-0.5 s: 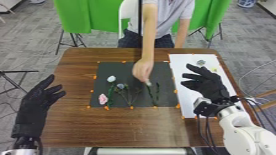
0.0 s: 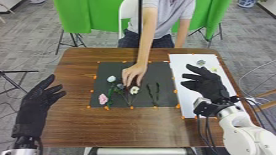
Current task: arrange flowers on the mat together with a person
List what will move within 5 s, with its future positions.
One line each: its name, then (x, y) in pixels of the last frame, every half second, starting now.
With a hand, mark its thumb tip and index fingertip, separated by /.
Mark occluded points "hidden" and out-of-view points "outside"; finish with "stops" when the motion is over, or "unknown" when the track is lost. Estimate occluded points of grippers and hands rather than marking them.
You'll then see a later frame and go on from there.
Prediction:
left black-gloved robot hand: (53, 75)/(62, 86) (54, 75)/(62, 86) (55, 76)/(63, 86) (56, 75)/(64, 85) (56, 74)/(64, 84) (57, 73)/(65, 84) (58, 73)/(66, 84) (58, 73)/(66, 84) stops
right black-gloved robot hand: (187, 65)/(182, 75) (194, 66)/(194, 69) (202, 66)/(205, 64) (206, 68)/(209, 64) (208, 70)/(211, 67) (210, 72)/(214, 69) (210, 69)/(213, 67) (197, 71)/(201, 69) (178, 76)/(181, 74) (158, 81)/(161, 80) (151, 77)/(152, 77)
human hand on the left: (138, 85)/(128, 87) (142, 68)/(135, 70) (145, 51)/(142, 52) (146, 47)/(144, 49) stops

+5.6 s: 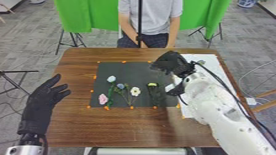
grey-blue flower head: (201, 63) hidden (201, 63) (190, 72) (179, 80) (167, 89) stops
right black-gloved robot hand: (151, 66)/(151, 68) (184, 59)/(183, 69) (186, 65)/(181, 76) (186, 65)/(181, 76) (186, 65)/(181, 75) (186, 64)/(181, 75) (186, 64)/(181, 75) (186, 64)/(181, 75) (186, 64)/(180, 75) (184, 65)/(179, 76) (184, 66)/(179, 77)
human hand on the left: (146, 47)/(144, 49) (147, 47)/(144, 49) (166, 38)/(167, 41) (168, 53)/(167, 56) (169, 69)/(166, 71) (170, 84)/(166, 87) (161, 71)/(158, 73) (153, 58)/(150, 60) (146, 47)/(144, 49) stops

